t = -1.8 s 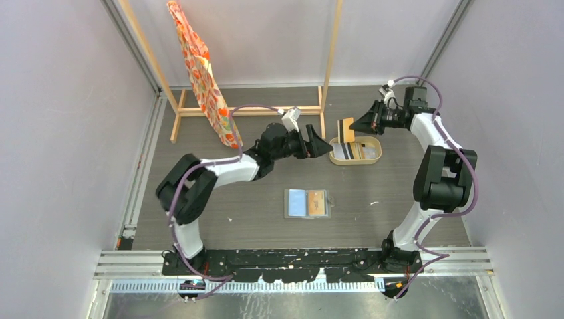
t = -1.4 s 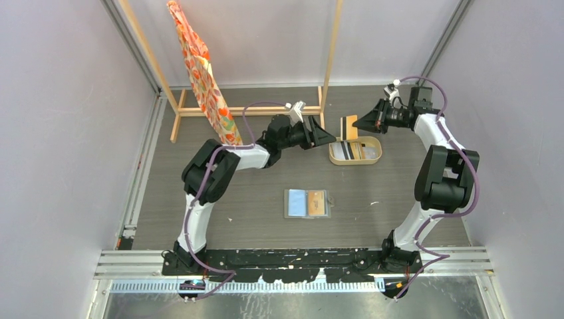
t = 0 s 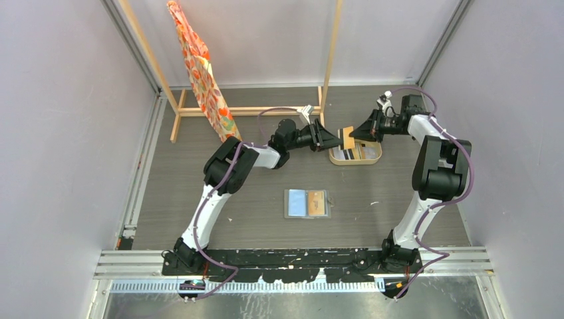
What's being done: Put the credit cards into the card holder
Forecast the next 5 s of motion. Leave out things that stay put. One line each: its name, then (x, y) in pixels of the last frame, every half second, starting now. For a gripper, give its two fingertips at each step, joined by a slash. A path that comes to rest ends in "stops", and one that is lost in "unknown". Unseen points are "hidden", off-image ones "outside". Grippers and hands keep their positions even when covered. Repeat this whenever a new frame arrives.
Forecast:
orange credit card with black stripe: (346, 138) (347, 140) (347, 141) (345, 138) (343, 138) (342, 137) (343, 139) (344, 140) (345, 141) (350, 150) (346, 151)
robot's right gripper: (350, 136)/(350, 136) (350, 137)/(351, 138) (349, 138)/(351, 141) (349, 145)/(351, 147) (349, 146)/(350, 148) (349, 147)/(350, 147) (350, 148)/(350, 148) (353, 149)/(353, 149) (355, 149)/(356, 149) (358, 149)/(358, 149) (357, 152)/(359, 154)

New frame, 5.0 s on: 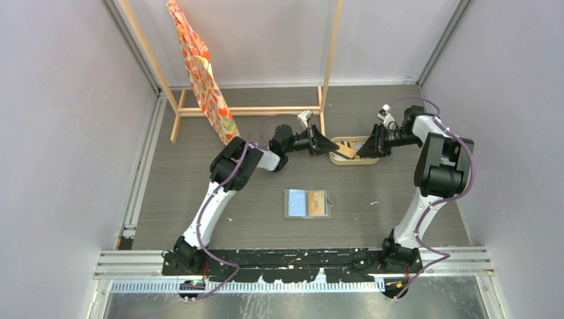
orange credit card with black stripe: (345, 152) (344, 151) (344, 151) (343, 150) (343, 150) (347, 143) (348, 140) (345, 135) (336, 137) (330, 137) (328, 139)
robot's left gripper: (338, 147)/(339, 147) (327, 148)/(331, 147) (323, 153)/(330, 152) (326, 153)/(333, 152) (325, 154)/(333, 153) (323, 157)/(330, 156) (320, 155)/(329, 155) (311, 156)/(322, 155) (325, 160)/(333, 158) (327, 150)/(331, 147) (326, 145)/(327, 143)
robot's right gripper: (357, 154)/(359, 155) (348, 146)/(358, 147) (347, 150)/(357, 151) (345, 152)/(353, 154) (348, 152)/(350, 153) (353, 145)/(353, 145) (355, 142)/(355, 142) (353, 139)/(353, 139) (342, 141)/(342, 141) (339, 143)/(339, 143) (337, 144)/(337, 144)

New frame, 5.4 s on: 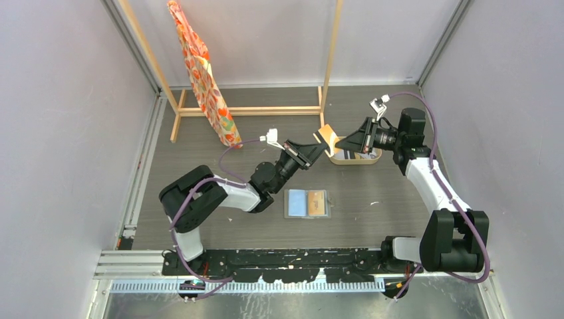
orange credit card with black stripe: (327, 140) (312, 166) (301, 195) (300, 209) (301, 203) stops
robot's left gripper: (325, 142)/(325, 142) (305, 158)/(305, 158) (293, 198)/(293, 198) (296, 208)/(296, 207) (298, 201)/(298, 201) stops
robot's right gripper: (336, 145)/(336, 145) (338, 158)/(345, 154) (327, 193)/(329, 192) (323, 202)/(324, 201) stops

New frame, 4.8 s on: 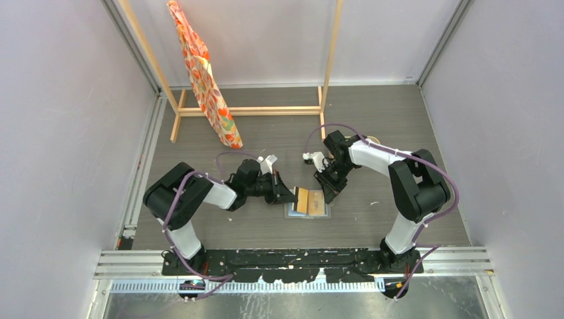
orange credit card with black stripe: (300, 200) (301, 201) (302, 202) (303, 203) (305, 202) (310, 203) (314, 204) stops
robot's left gripper: (297, 199)/(297, 199) (298, 201)/(299, 201) (299, 200)/(299, 200) (299, 202)/(300, 202) (301, 201)/(301, 201) (305, 203)/(305, 203) (309, 204)/(309, 204) (310, 204)/(311, 204) (309, 206)/(311, 204) (307, 206)/(311, 205) (304, 206)/(310, 205)

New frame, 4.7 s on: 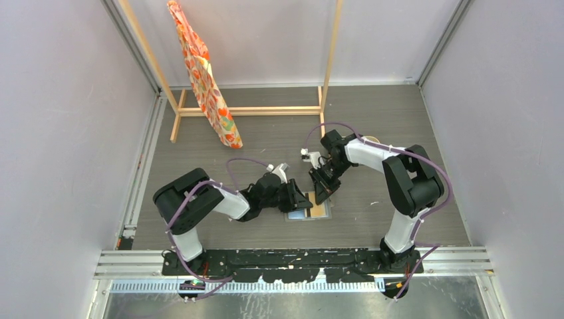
robot's right gripper: (317, 203)/(318, 203) (318, 202)/(319, 202) (317, 203)/(318, 202) (323, 199)/(324, 198) (326, 201)/(326, 200) (326, 201)/(326, 201) (325, 202)/(325, 202) (327, 201)/(328, 200) (329, 208)/(329, 207) (328, 208)/(329, 207) (331, 203)/(332, 203)

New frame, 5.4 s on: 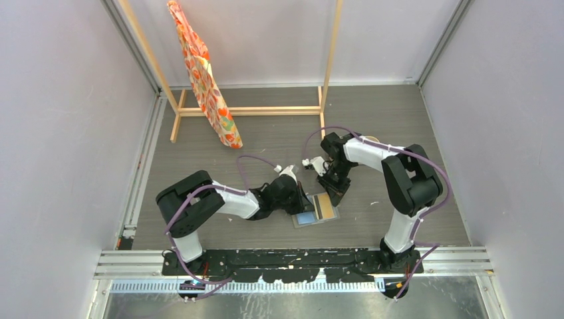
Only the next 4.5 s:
robot's left gripper: (314, 208)/(314, 208) (316, 206)/(317, 206) (311, 203)/(313, 203) (312, 204)/(313, 204) (316, 206)/(317, 206) (311, 205)/(314, 205) (312, 206)/(313, 206) (315, 207)/(316, 207) (309, 205)/(311, 205) (291, 173)/(312, 180)
robot's right gripper: (334, 205)/(335, 204) (336, 206)/(336, 206) (332, 204)/(332, 204) (334, 202)/(335, 202) (335, 204)/(336, 204) (335, 205)/(335, 204) (335, 205)/(335, 204) (334, 205)/(335, 204) (341, 182)/(343, 181) (348, 141)/(356, 142)

